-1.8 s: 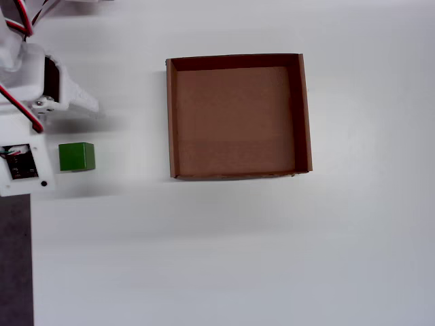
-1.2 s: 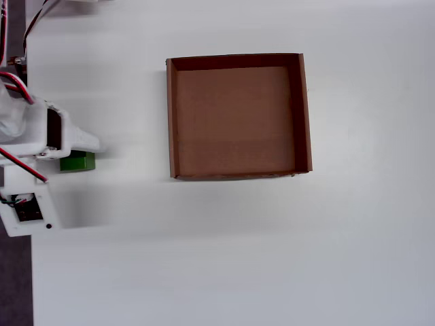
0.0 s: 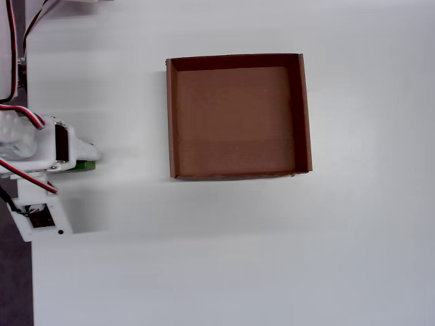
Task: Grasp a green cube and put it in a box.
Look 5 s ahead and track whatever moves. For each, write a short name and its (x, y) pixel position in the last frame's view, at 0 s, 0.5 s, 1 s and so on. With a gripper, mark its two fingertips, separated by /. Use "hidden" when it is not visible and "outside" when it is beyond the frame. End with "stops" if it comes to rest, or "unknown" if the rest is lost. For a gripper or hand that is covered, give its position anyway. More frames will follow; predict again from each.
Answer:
green cube: (77, 156) (77, 156) (78, 156) (86, 157) (115, 156) (170, 129) (211, 95) (212, 99) (213, 102) stops
white robot gripper: (101, 155)/(58, 159) (99, 154)/(61, 158) (96, 154)/(63, 158) (103, 154)/(71, 159) (134, 151)/(100, 159) (189, 124)/(155, 135) (228, 92)/(196, 103) (228, 95)/(197, 106) (228, 97)/(198, 108) (218, 99)/(183, 110) (204, 100)/(163, 112)

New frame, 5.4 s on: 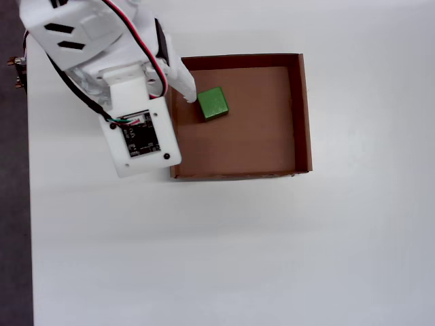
white robot gripper: (194, 101)/(147, 114) (133, 88)/(92, 97) (116, 72)/(80, 79) (107, 60)/(83, 65) (108, 59)/(85, 62) (114, 59)/(87, 62) (118, 60)/(88, 62) stops

